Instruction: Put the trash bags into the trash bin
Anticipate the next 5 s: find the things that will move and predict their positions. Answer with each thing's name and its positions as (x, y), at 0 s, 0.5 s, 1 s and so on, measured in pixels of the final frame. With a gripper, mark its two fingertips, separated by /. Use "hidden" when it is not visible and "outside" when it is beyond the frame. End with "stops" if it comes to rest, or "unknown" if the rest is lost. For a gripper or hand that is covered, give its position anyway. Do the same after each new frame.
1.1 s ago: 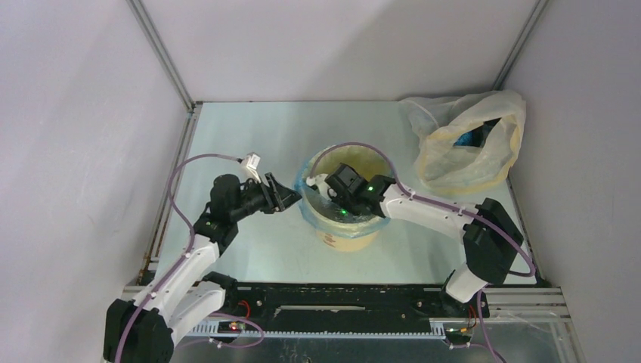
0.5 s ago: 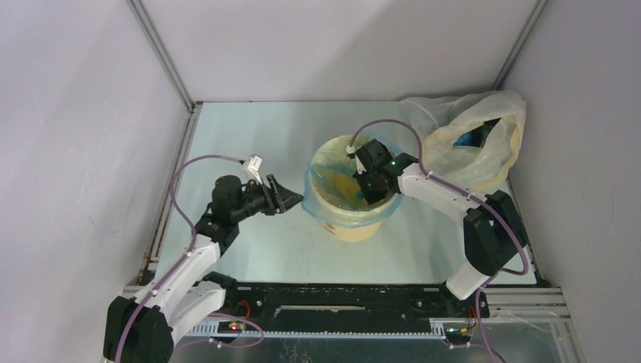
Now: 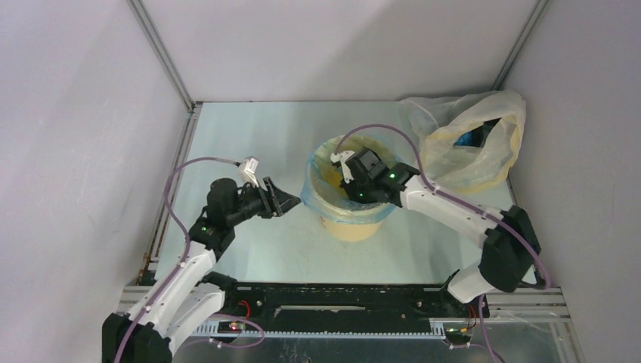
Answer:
cream trash bin: (352, 187) (354, 187) (353, 187) (353, 187) (355, 186) (357, 186) (357, 185) (349, 176) (347, 165) (346, 154) (345, 143)
translucent blue trash bag: (352, 180) (354, 180) (353, 181) (354, 181) (355, 181) (356, 181) (356, 180) (347, 171) (346, 159) (345, 148) (344, 136)
robot's left gripper: (288, 199)/(299, 199) (278, 190)/(292, 190) (294, 195)/(307, 197) (302, 198)/(315, 198) (303, 196)/(316, 196) (294, 199)/(311, 199) (292, 219)/(306, 218) (309, 212)/(321, 211) (308, 173)/(315, 169) (290, 175)/(297, 171) (268, 179)/(280, 175)
robot's right gripper: (354, 207)/(354, 207) (365, 195)/(372, 190) (355, 199)/(361, 195) (350, 195)/(361, 188) (370, 173)/(391, 163) (412, 186)/(436, 187) (402, 211)/(421, 215) (373, 212)/(389, 213) (366, 174)/(380, 175) (389, 164)/(405, 167) (418, 173)/(441, 180)

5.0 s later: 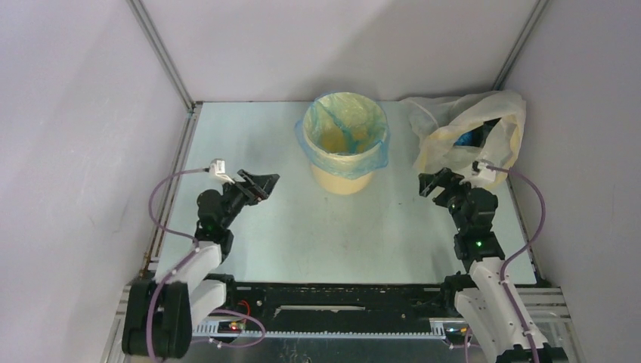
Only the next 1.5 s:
robot's left gripper: (263, 180)/(277, 175) (212, 186)/(237, 176) stops
robot's right gripper: (422, 174)/(445, 181) (422, 190)/(450, 190) (423, 185)/(451, 185) (429, 171)/(457, 173)

